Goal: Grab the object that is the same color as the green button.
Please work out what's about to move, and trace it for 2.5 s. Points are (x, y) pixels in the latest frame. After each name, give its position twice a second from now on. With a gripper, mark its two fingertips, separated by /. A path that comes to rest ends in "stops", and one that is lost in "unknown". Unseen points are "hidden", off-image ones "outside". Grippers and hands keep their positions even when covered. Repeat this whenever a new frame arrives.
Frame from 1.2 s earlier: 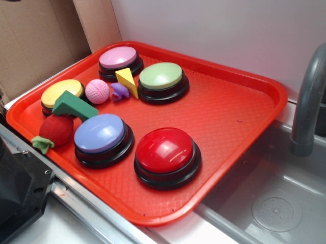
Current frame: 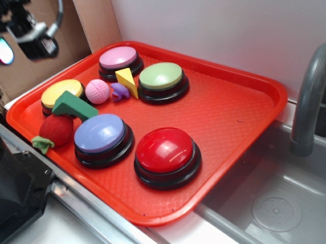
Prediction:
green block: (74, 107) (72, 108) (71, 109) (73, 97) (75, 76) (90, 36)
robot's right gripper: (11, 62)/(45, 57) (37, 102)/(73, 92) (51, 114)/(85, 106) (58, 115)/(86, 108) (64, 80)/(91, 74) (82, 31)/(109, 32)

